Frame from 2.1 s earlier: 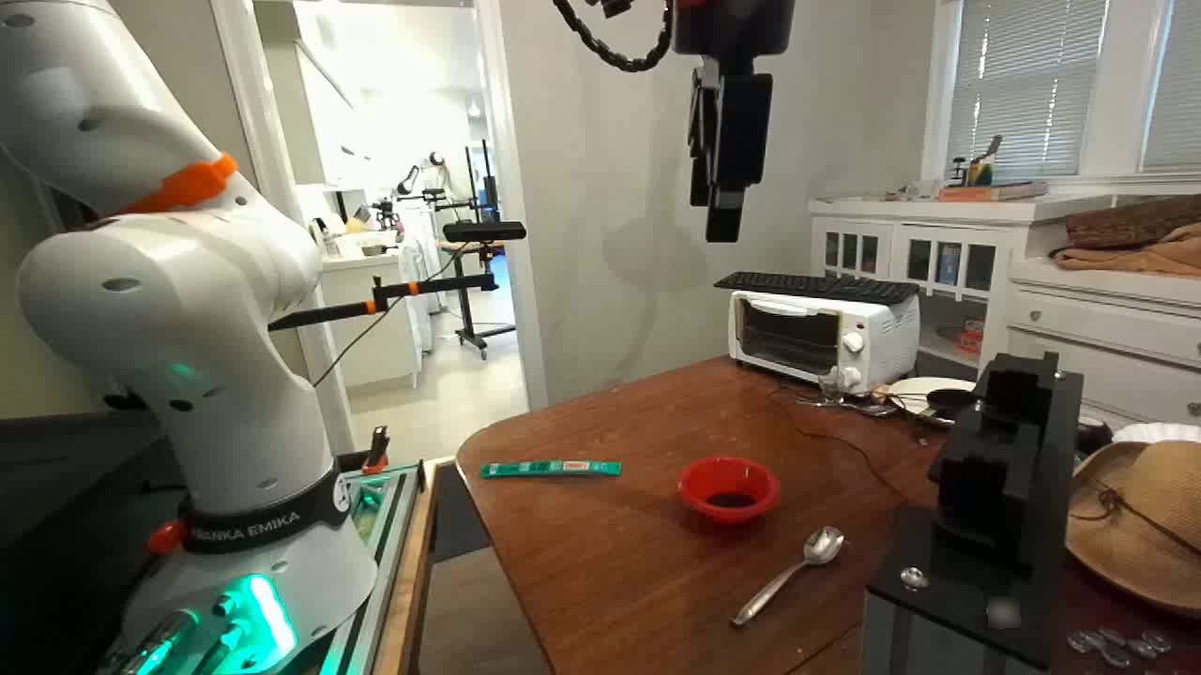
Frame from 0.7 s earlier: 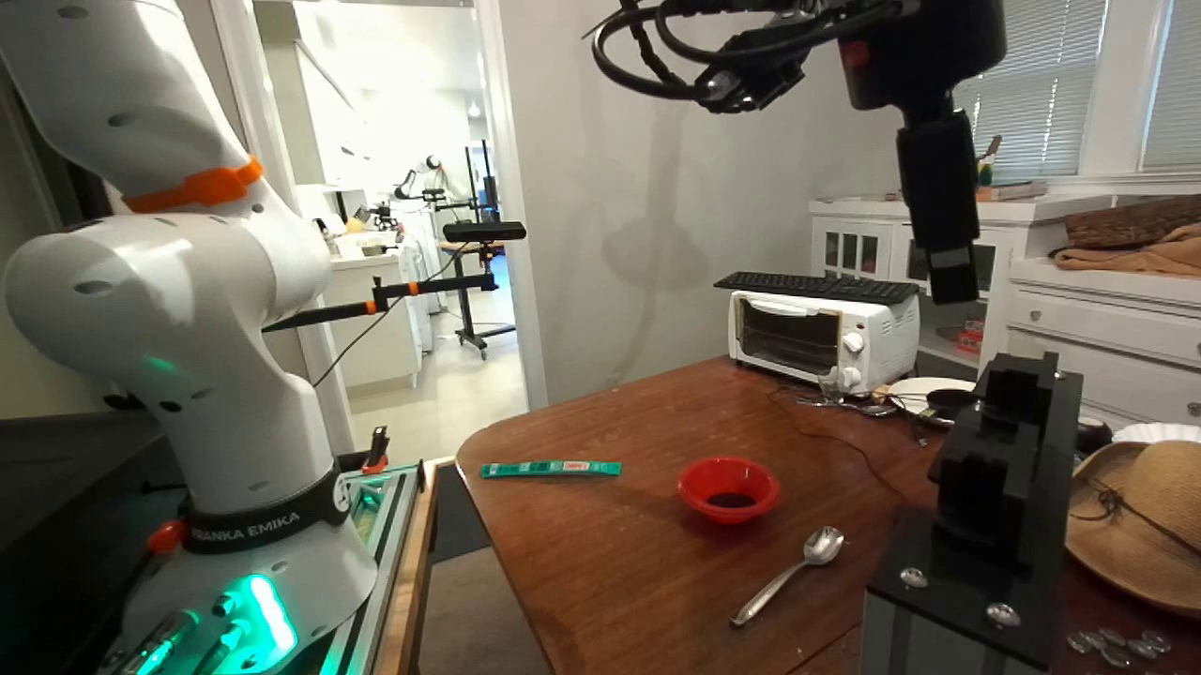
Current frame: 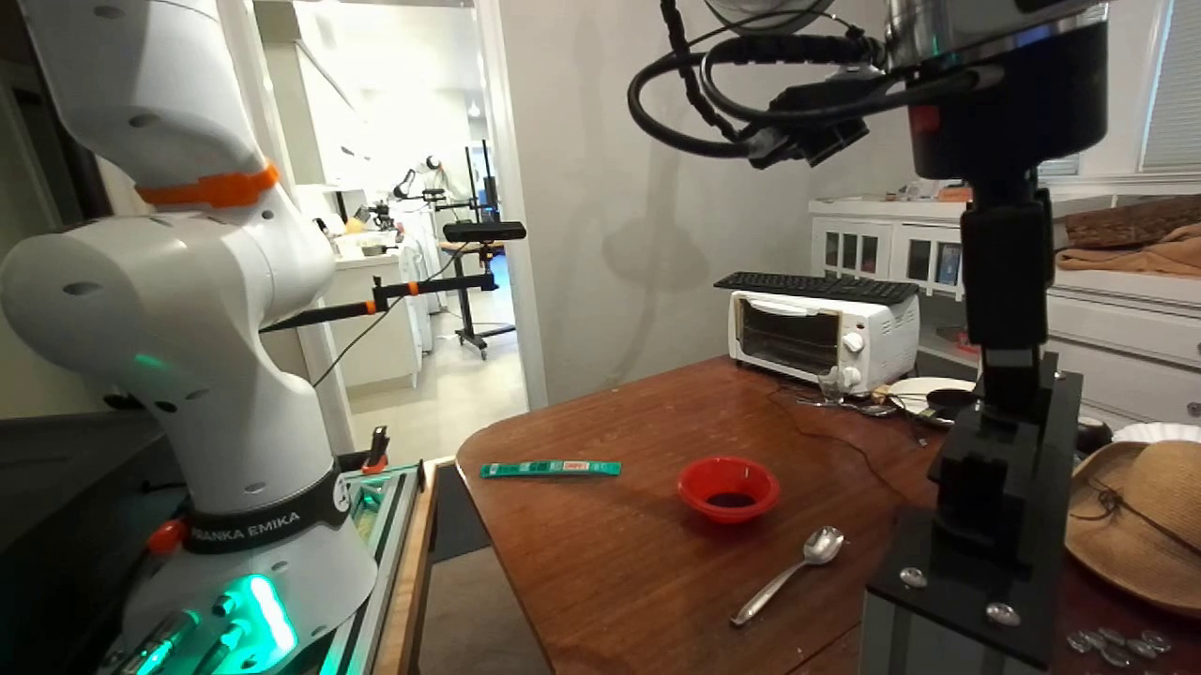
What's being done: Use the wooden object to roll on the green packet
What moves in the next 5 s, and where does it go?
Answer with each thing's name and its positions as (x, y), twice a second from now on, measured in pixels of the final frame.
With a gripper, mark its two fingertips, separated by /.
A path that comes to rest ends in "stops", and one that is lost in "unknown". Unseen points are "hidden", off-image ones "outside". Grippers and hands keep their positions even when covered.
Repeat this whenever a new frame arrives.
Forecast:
gripper: (1016, 404)/(1015, 337) (985, 447)/(998, 383) (970, 449)/(982, 388) (973, 441)/(985, 378) (973, 442)/(985, 378) (973, 443)/(984, 379) (976, 465)/(987, 401) (1006, 481)/(1010, 427) (1012, 480)/(1016, 427) (1009, 483)/(1013, 429) (981, 480)/(992, 428)

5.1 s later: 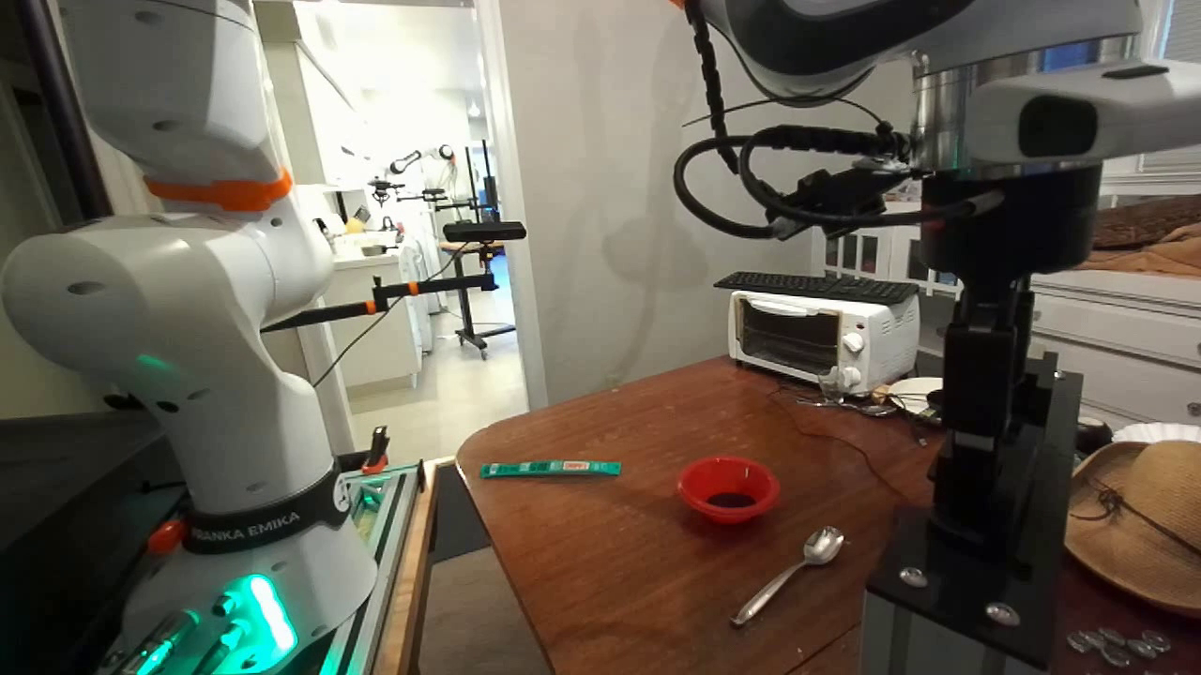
wooden roller with black handle: (965, 534) (965, 534) (965, 534) (965, 534) (965, 534) (970, 536) (974, 539) (971, 537) (958, 529) (935, 511) (879, 509)
gripper: (976, 479)/(988, 426) (961, 474)/(980, 421) (958, 472)/(982, 422) (965, 474)/(988, 424) (980, 483)/(999, 434) (984, 496)/(1001, 452) (985, 511)/(998, 474) (989, 509)/(1000, 476) (979, 492)/(994, 462) (951, 443)/(972, 416) (879, 437)/(904, 414)

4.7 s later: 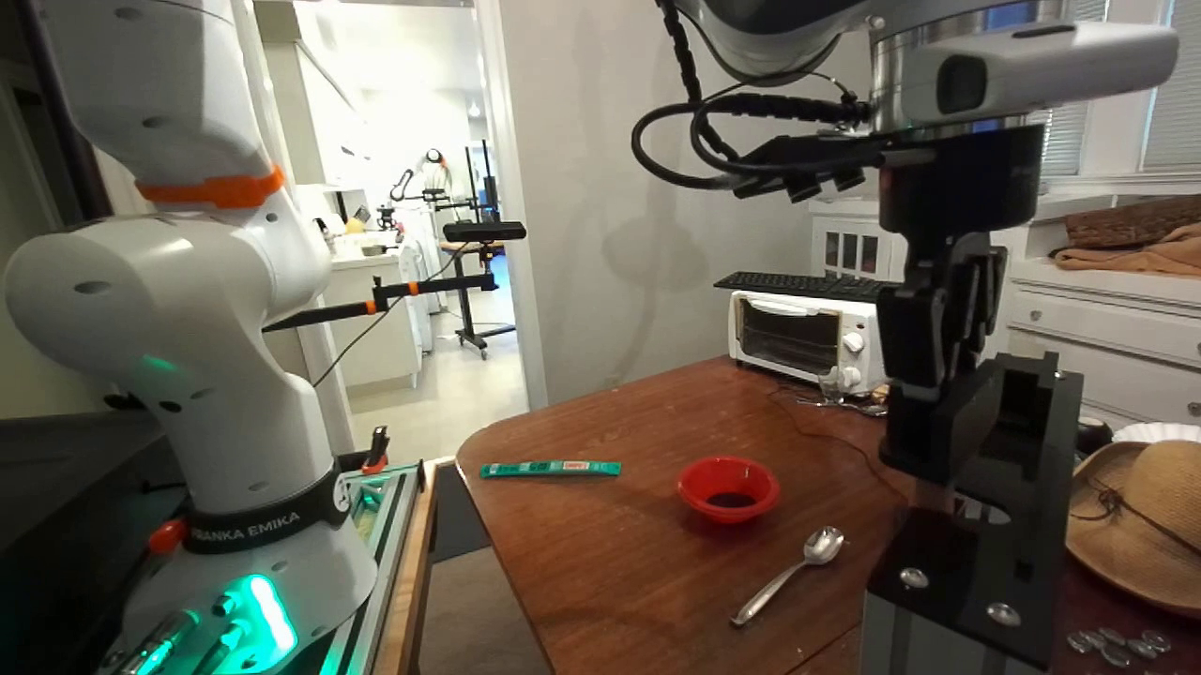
wooden roller with black handle: (927, 504) (845, 509) (738, 503) (666, 497) (636, 479) (629, 477) (610, 463) (588, 450) (567, 439) (545, 428) (540, 427)
gripper: (931, 434)/(953, 409) (846, 445)/(872, 423) (721, 459)/(748, 440) (657, 454)/(676, 437) (624, 437)/(641, 423) (622, 438)/(639, 424) (607, 427)/(621, 414) (588, 398)/(597, 387) (561, 393)/(568, 383) (548, 393)/(553, 384) (544, 393)/(548, 384)

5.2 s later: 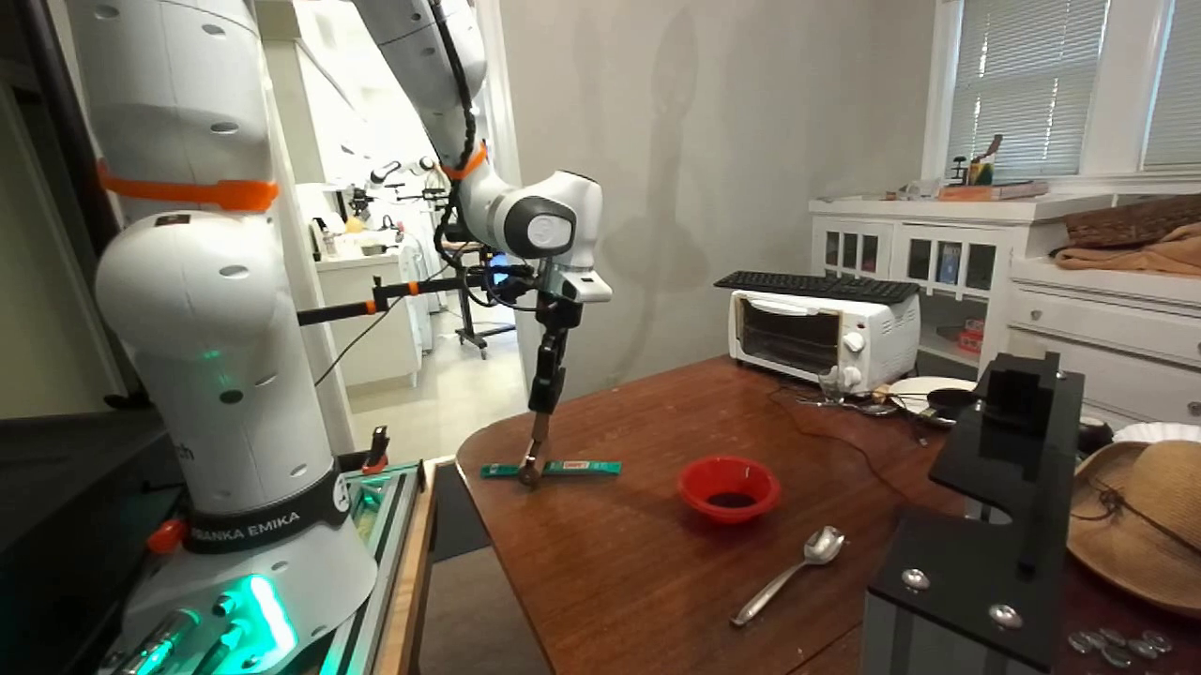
wooden roller with black handle: (540, 427) (550, 431) (561, 432) (590, 427) (619, 424) (630, 426) (610, 426) (589, 426) (565, 426) (539, 424) (535, 425)
green packet: (550, 469) (550, 469) (552, 468) (567, 463) (584, 461) (596, 461) (593, 461) (585, 461) (582, 459) (554, 466) (543, 469)
gripper: (545, 395)/(549, 385) (550, 403)/(554, 393) (566, 402)/(569, 391) (595, 398)/(598, 386) (625, 394)/(628, 382) (636, 396)/(638, 384) (616, 397)/(618, 386) (595, 395)/(598, 386) (572, 393)/(575, 384) (547, 395)/(551, 386) (541, 398)/(545, 389)

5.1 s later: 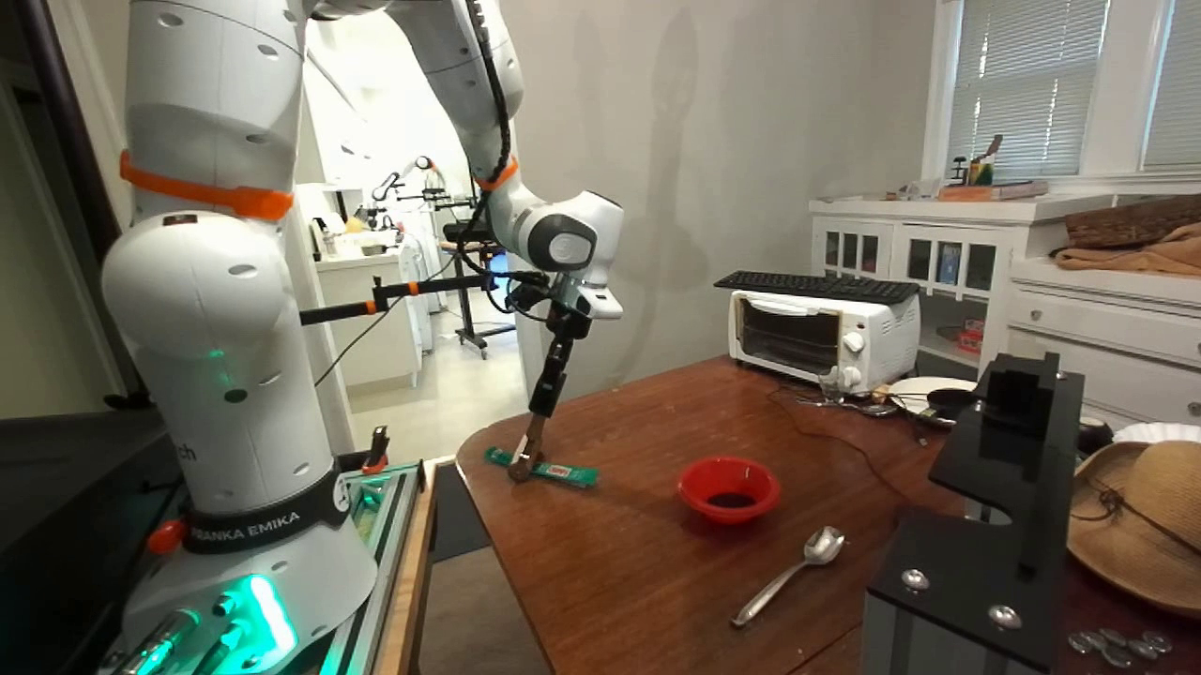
wooden roller with black handle: (537, 426) (563, 427) (595, 429) (616, 429) (619, 429) (621, 405) (623, 380) (628, 358) (643, 354) (663, 361) (696, 374)
gripper: (545, 399)/(549, 389) (571, 400)/(575, 390) (601, 402)/(605, 391) (623, 402)/(626, 391) (625, 399)/(628, 388) (619, 382)/(622, 373) (615, 355)/(619, 347) (618, 321)/(627, 312) (631, 313)/(645, 303) (654, 317)/(668, 305) (686, 325)/(702, 310)

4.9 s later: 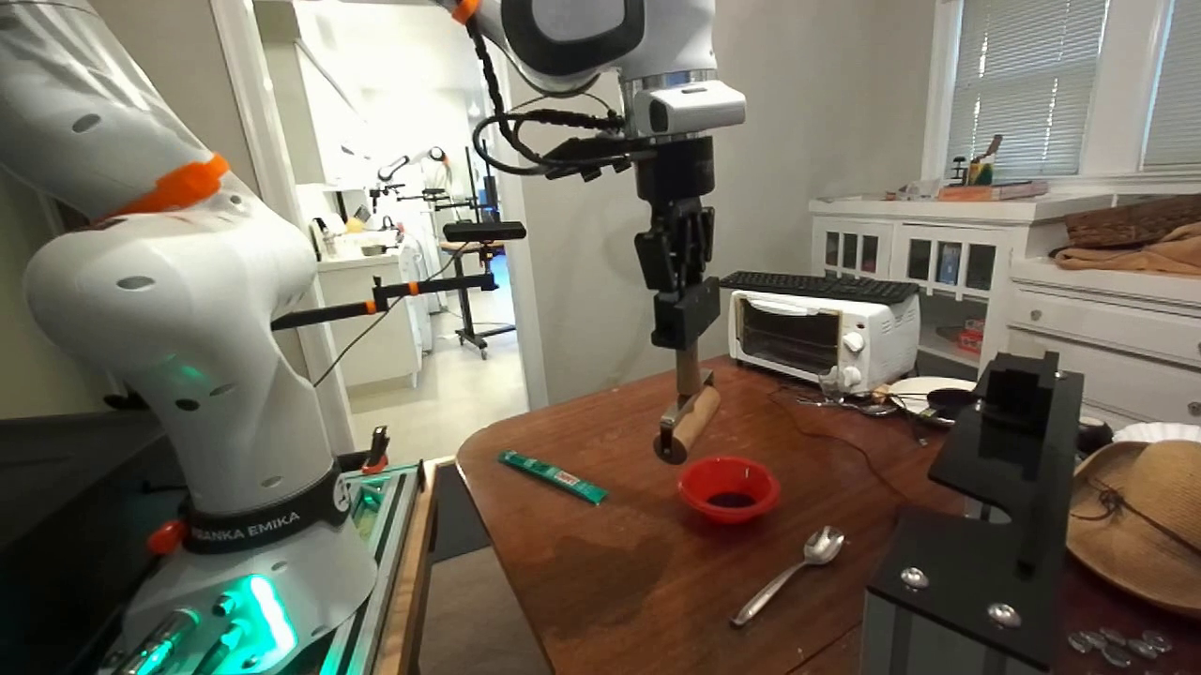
wooden roller with black handle: (687, 369) (720, 385) (759, 418) (812, 453) (872, 495) (910, 518) (923, 526) (934, 534) (953, 541) (973, 543) (984, 547)
gripper: (677, 323)/(692, 309) (712, 334)/(728, 317) (751, 367)/(770, 347) (805, 397)/(825, 375) (872, 438)/(892, 412) (917, 459)/(935, 431) (927, 461)/(945, 433) (933, 476)/(950, 446) (963, 488)/(977, 456) (993, 504)/(1003, 470) (1001, 508)/(1010, 474)

